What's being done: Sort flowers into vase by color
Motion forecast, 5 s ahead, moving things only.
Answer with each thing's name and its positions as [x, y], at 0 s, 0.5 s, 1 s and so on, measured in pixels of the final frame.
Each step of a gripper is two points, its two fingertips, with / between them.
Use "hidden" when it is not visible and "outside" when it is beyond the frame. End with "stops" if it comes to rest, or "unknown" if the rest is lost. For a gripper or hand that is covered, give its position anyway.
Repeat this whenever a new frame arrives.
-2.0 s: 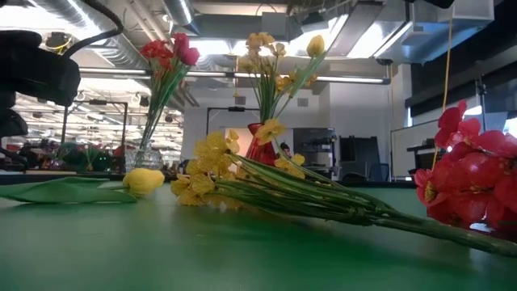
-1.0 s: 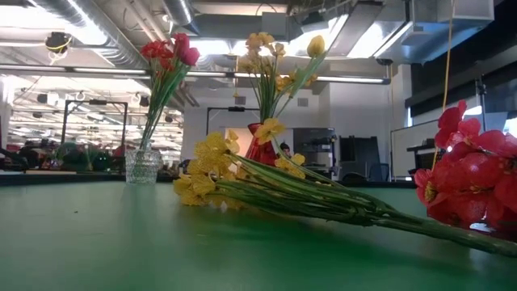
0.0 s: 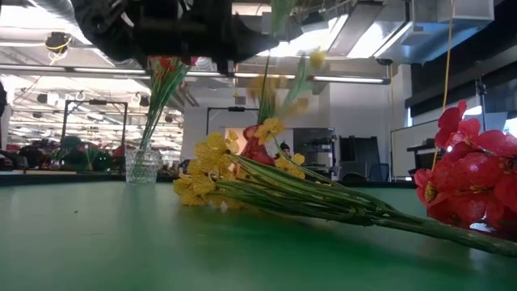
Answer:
yellow tulip with broad leaves: [273, 36] [276, 41] [266, 50] [222, 42] [158, 8] hidden hidden [49, 180] stops
red glass vase: [257, 153] [273, 161] [277, 162] [263, 162] [263, 162] [263, 162] [263, 162] [263, 162] [263, 162] [261, 163] [256, 163]
bunch of small yellow flowers: [271, 109] [291, 162] [294, 172] stops
yellow tulip with slim leaf: [296, 91] [308, 161] [310, 175] stops
robot's left gripper: [278, 42]/[278, 41] [279, 36]/[279, 35] [275, 60]/[275, 60] [230, 38]/[230, 38] [137, 32]/[137, 32] outside [21, 116]/[8, 99] [217, 70]/[217, 53] [294, 100]/[302, 77] [280, 164]/[296, 147] [271, 170]/[289, 156]
robot's right gripper: outside outside outside [323, 36]/[335, 53] [307, 92]/[320, 104] [308, 84]/[320, 97] [309, 84]/[320, 98] [324, 67]/[332, 83] outside outside outside

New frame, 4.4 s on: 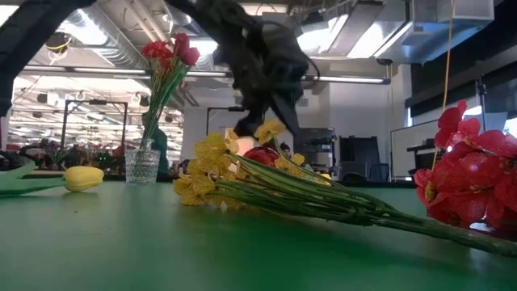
red glass vase: [263, 162] [257, 163] [251, 163] [246, 163] [243, 164] [237, 165] [197, 154] [136, 169] [152, 170] [157, 170] [143, 169]
bunch of small yellow flowers: [292, 172] [292, 172] [292, 172] [293, 172] [297, 169] [308, 165] [311, 109] [299, 8] hidden hidden hidden
yellow tulip with slim leaf: [310, 175] [309, 176] [308, 177] [308, 177] [311, 177] [320, 176] [331, 115] [325, 10] hidden hidden hidden
robot's left gripper: [280, 154]/[295, 135] [276, 172]/[294, 157] [260, 160]/[275, 157] [254, 191]/[268, 195] [256, 195]/[264, 197] [258, 189]/[258, 189] [277, 128]/[277, 128] [252, 40]/[252, 40] outside outside outside
robot's right gripper: outside outside outside outside outside outside outside outside outside [263, 37]/[272, 48] [209, 90]/[219, 98]

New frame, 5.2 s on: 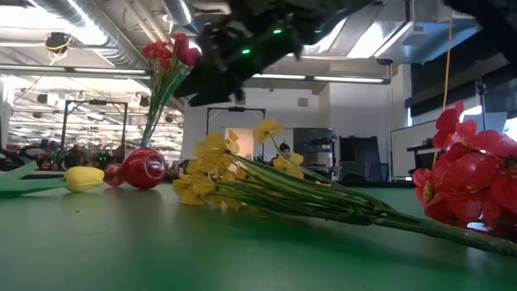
red glass vase: [137, 169] [143, 170] [148, 171] [192, 169] [241, 167] [244, 166] [249, 161] [243, 148] [217, 120] [249, 119] [270, 129]
robot's right gripper: [176, 95]/[191, 105] [138, 147]/[163, 155] [146, 163]/[170, 168] [203, 174]/[220, 174] [238, 164]/[248, 162] [232, 168]/[240, 166] [235, 202]/[241, 197] [212, 158]/[218, 157] [176, 114]/[183, 117] [214, 86]/[219, 94] [248, 110]/[254, 116]

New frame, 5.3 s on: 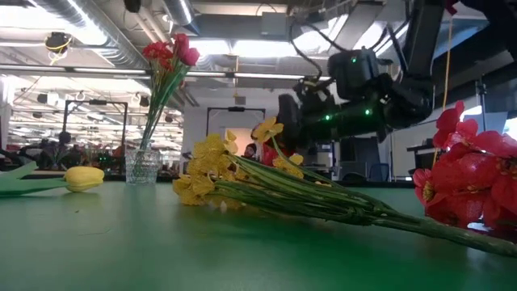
red glass vase: [271, 150] [270, 141] [265, 125] [265, 126] [261, 122] [252, 112] [247, 132] [241, 151] stops
bunch of small yellow flowers: hidden hidden [257, 26] [263, 35] [261, 36] [263, 38] [261, 50] [253, 67] [251, 74] [252, 74] [257, 75]
yellow tulip with slim leaf: hidden hidden hidden [267, 27] [265, 28] [269, 32] [270, 47] [266, 61] [269, 68] [269, 72] [272, 76]
robot's left gripper: outside outside [274, 27]/[274, 26] [275, 40]/[275, 40] [272, 46]/[272, 45] [272, 58]/[272, 58] [251, 100]/[252, 100] [251, 120]/[251, 120] [256, 123]/[256, 123] stops
robot's right gripper: [251, 135]/[258, 140] [246, 120]/[251, 126] [243, 100]/[247, 107] [243, 104]/[247, 111] [243, 99]/[247, 106] [232, 85]/[237, 92] [225, 112]/[233, 116] [218, 138]/[226, 140] [220, 149]/[230, 151] [219, 159]/[235, 163] [246, 155]/[259, 156]

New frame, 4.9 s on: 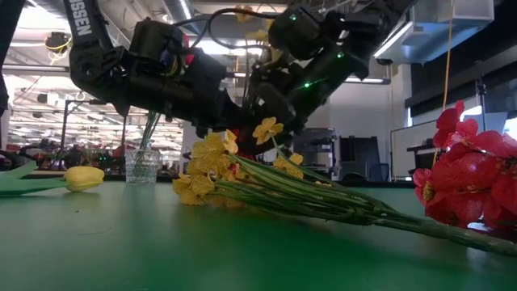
red glass vase: [238, 154] [238, 154] [239, 153] [239, 153] [232, 153] [226, 154] [223, 153] [218, 153] stops
bunch of small yellow flowers: [255, 74] [264, 78] [273, 82] [275, 86] [264, 88] [253, 91] [244, 88] [242, 85] stops
yellow tulip with slim leaf: [270, 74] [279, 80] [287, 84] [287, 85] [278, 88] [269, 91] [257, 88] [257, 87] stops
robot's left gripper: [258, 123]/[258, 123] [254, 136]/[257, 133] [253, 135]/[258, 131] [265, 139]/[272, 137] [252, 132]/[259, 129] [242, 127]/[251, 127] [237, 130]/[252, 129] [230, 123]/[244, 122] [219, 115]/[231, 114] [148, 101]/[152, 88] outside
robot's right gripper: [239, 151]/[252, 154] [262, 160]/[274, 161] [276, 158]/[287, 158] [292, 148]/[303, 149] [296, 146]/[308, 147] [295, 145]/[306, 147] [294, 145]/[305, 146] [293, 144]/[305, 146] [293, 145]/[305, 146] [294, 145]/[306, 147] [313, 155]/[324, 154]

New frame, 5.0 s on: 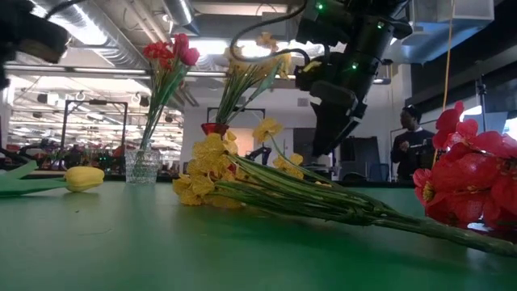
yellow tulip with broad leaves: [50, 181] [50, 181] [50, 181] [72, 156] [123, 68] hidden [247, 28] [225, 32] [200, 44] [211, 45] [216, 47]
robot's left gripper: outside outside outside outside [86, 46]/[86, 46] outside outside outside [200, 6]/[200, 6] [214, 25]/[214, 25] [220, 44]/[221, 41]
robot's right gripper: [313, 155]/[324, 154] [318, 142]/[329, 142] [328, 75]/[339, 82] [342, 33]/[350, 46] outside outside outside outside stops

